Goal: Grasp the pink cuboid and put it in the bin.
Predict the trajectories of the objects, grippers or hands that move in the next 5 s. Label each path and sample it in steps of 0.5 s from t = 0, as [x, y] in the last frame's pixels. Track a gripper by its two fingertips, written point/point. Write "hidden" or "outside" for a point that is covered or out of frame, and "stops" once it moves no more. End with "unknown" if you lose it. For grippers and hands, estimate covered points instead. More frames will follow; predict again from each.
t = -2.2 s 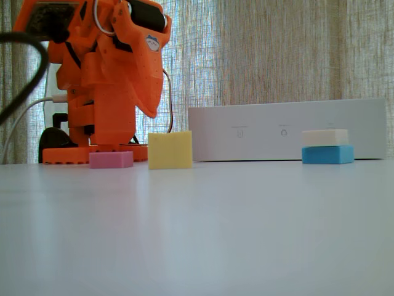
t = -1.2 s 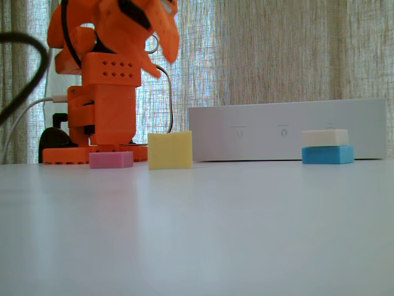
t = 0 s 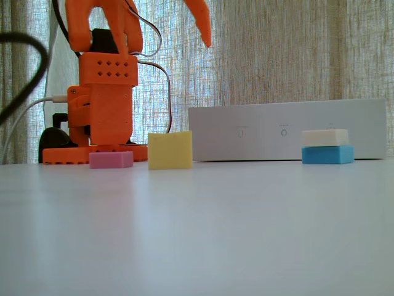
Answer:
pink cuboid: [111, 160] [111, 160] [111, 160] [111, 160] [110, 160] [80, 156] hidden hidden hidden hidden hidden
orange gripper: [126, 62]/[209, 46] [101, 96]/[201, 77] [86, 130]/[178, 110] [80, 154]/[170, 134] [79, 167]/[161, 152] [80, 168]/[103, 168] [68, 169]/[100, 168] [66, 156]/[103, 156] [76, 120]/[92, 120] [104, 82]/[108, 81] [153, 45]/[156, 44]

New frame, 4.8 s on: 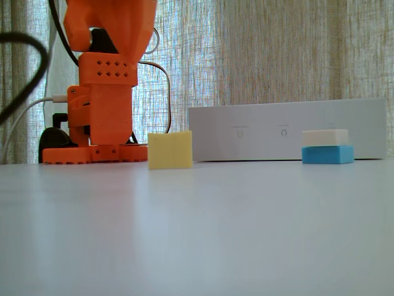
orange gripper: [131, 64]/[134, 63] [186, 16]/[189, 15] [187, 54]/[190, 53] [185, 92]/[188, 91] [177, 115]/[180, 115] stops

